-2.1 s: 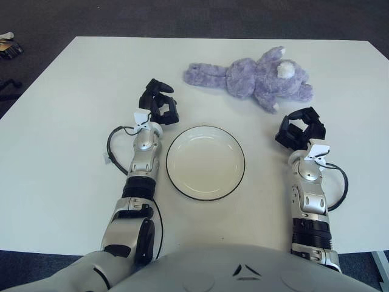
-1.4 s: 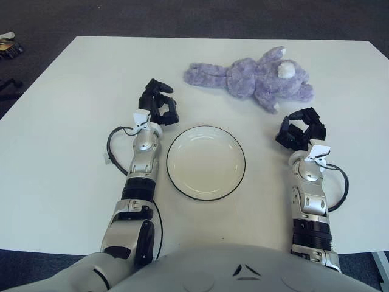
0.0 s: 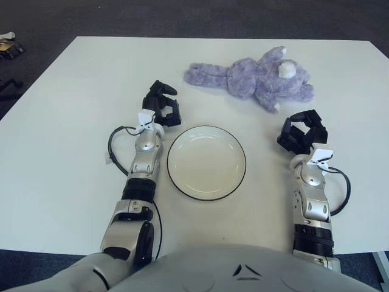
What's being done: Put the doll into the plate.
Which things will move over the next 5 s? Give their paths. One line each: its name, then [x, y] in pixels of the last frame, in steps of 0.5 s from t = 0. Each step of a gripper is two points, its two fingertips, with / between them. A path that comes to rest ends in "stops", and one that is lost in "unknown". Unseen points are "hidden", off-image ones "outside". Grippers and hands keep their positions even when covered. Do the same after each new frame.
left gripper: [176, 101]/[177, 94] [181, 106]/[182, 98] [182, 107]/[184, 100] [182, 107]/[184, 99] [180, 100]/[185, 92] [176, 73]/[186, 70] [187, 70]/[197, 62] [204, 76]/[211, 45] [217, 82]/[225, 42] [226, 88]/[235, 44] [232, 90]/[243, 45]
right gripper: [288, 119]/[291, 119] [293, 120]/[295, 119] [298, 114]/[301, 113] [303, 108]/[306, 107] [307, 103]/[309, 102] [305, 103]/[307, 101] [305, 102]/[307, 101] [305, 103]/[307, 101] [304, 103]/[307, 101] [302, 103]/[305, 101] [300, 103]/[302, 102]

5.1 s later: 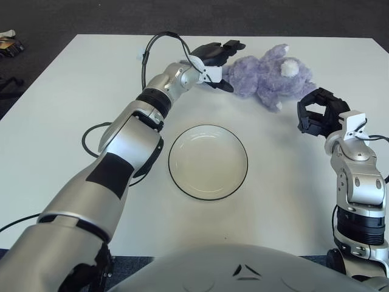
left gripper: [233, 91]/[245, 46] [236, 94]/[246, 51] [239, 95]/[247, 54] [243, 95]/[248, 54] [246, 94]/[250, 52] [248, 97]/[252, 56] [247, 97]/[251, 57] [247, 97]/[251, 57] [248, 96]/[253, 54] [248, 94]/[254, 52] [248, 94]/[254, 51]
right gripper: [299, 103]/[301, 102] [295, 105]/[298, 104] [291, 108]/[294, 107] [287, 111]/[291, 110] [284, 113]/[288, 112] [280, 118]/[285, 116] [286, 111]/[295, 106] [290, 105]/[305, 93] [295, 99]/[314, 76] [299, 94]/[322, 60] [301, 92]/[320, 52]

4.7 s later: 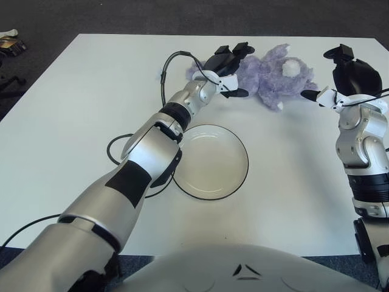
purple plush bunny doll: [257, 79] [257, 79] [257, 79] [257, 79] [257, 78] [252, 77] [248, 78] [245, 80] [244, 84] [244, 88] [244, 92]
left gripper: [249, 94]/[254, 50] [247, 95]/[254, 51] [247, 94]/[253, 51] [246, 94]/[252, 50] [247, 94]/[252, 49] [246, 94]/[251, 49] [245, 94]/[250, 50] [242, 96]/[246, 53] [236, 99]/[239, 58] [230, 97]/[236, 57] [225, 92]/[236, 51]
right gripper: [301, 93]/[324, 55] [301, 91]/[317, 50] [300, 91]/[312, 51] [297, 90]/[308, 54] [291, 94]/[302, 59] [286, 96]/[295, 60] [284, 98]/[290, 62] [284, 97]/[287, 68] [285, 99]/[286, 75] [285, 102]/[285, 82] [283, 106]/[285, 89]

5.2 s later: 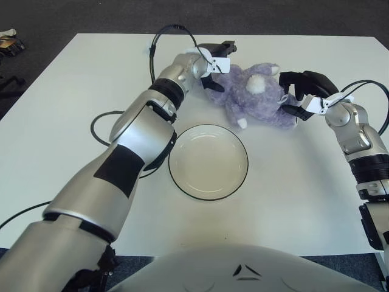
left gripper: [224, 91]/[236, 49] [231, 85]/[249, 45] [229, 86]/[251, 52] [222, 88]/[243, 65] [220, 85]/[236, 67] [221, 85]/[235, 70] [220, 89]/[235, 72] [219, 93]/[233, 76] [218, 97]/[232, 79] [218, 101]/[232, 80] [219, 104]/[233, 79]
right gripper: [282, 107]/[285, 92] [278, 111]/[279, 99] [277, 112]/[278, 100] [275, 112]/[277, 100] [275, 115]/[276, 102] [272, 120]/[272, 106] [268, 124]/[267, 109] [264, 127]/[263, 112] [262, 130]/[260, 114] [261, 131]/[260, 116] [262, 133]/[259, 118]

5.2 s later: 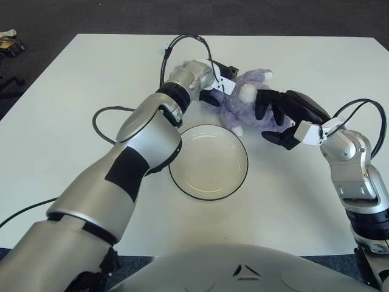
purple plush bunny doll: [239, 99] [239, 100] [239, 100] [237, 97] [237, 88] [238, 78] [241, 69] [242, 61] [240, 62] [239, 65] [239, 69]
left gripper: [219, 105]/[234, 79] [219, 106]/[235, 78] [220, 106]/[235, 77] [222, 103]/[232, 74] [220, 96]/[226, 64] [220, 88]/[223, 54] [222, 83]/[222, 46] [223, 77]/[220, 38] [221, 77]/[219, 37] [219, 79]/[220, 39] [219, 80]/[223, 41]
right gripper: [262, 134]/[259, 119] [263, 135]/[261, 120] [265, 135]/[263, 121] [268, 135]/[266, 120] [272, 133]/[270, 117] [280, 123]/[280, 107] [294, 103]/[296, 89] [304, 86]/[308, 74] [307, 72]/[314, 58] [308, 65]/[314, 46] [311, 63]/[311, 37]

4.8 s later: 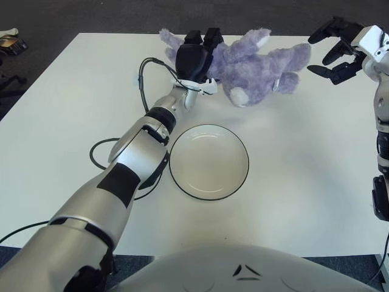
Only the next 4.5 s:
purple plush bunny doll: [239, 68] [238, 71] [240, 74] [243, 77] [246, 79] [246, 80] [246, 79] [247, 78] [235, 75] [229, 71]
left gripper: [219, 80]/[222, 41] [217, 79]/[224, 42] [215, 80]/[228, 44] [216, 81]/[232, 47] [216, 82]/[236, 49] [217, 82]/[237, 49] [218, 81]/[238, 48] [219, 79]/[240, 47] [215, 80]/[232, 48] [211, 79]/[227, 47]
right gripper: [307, 68]/[309, 41] [311, 54]/[309, 29] [308, 52]/[301, 30] [302, 57]/[292, 39] [296, 62]/[283, 48] [289, 66]/[275, 56] [285, 69]/[268, 61] [282, 60]/[267, 57] [282, 69]/[273, 50] [283, 72]/[275, 46]

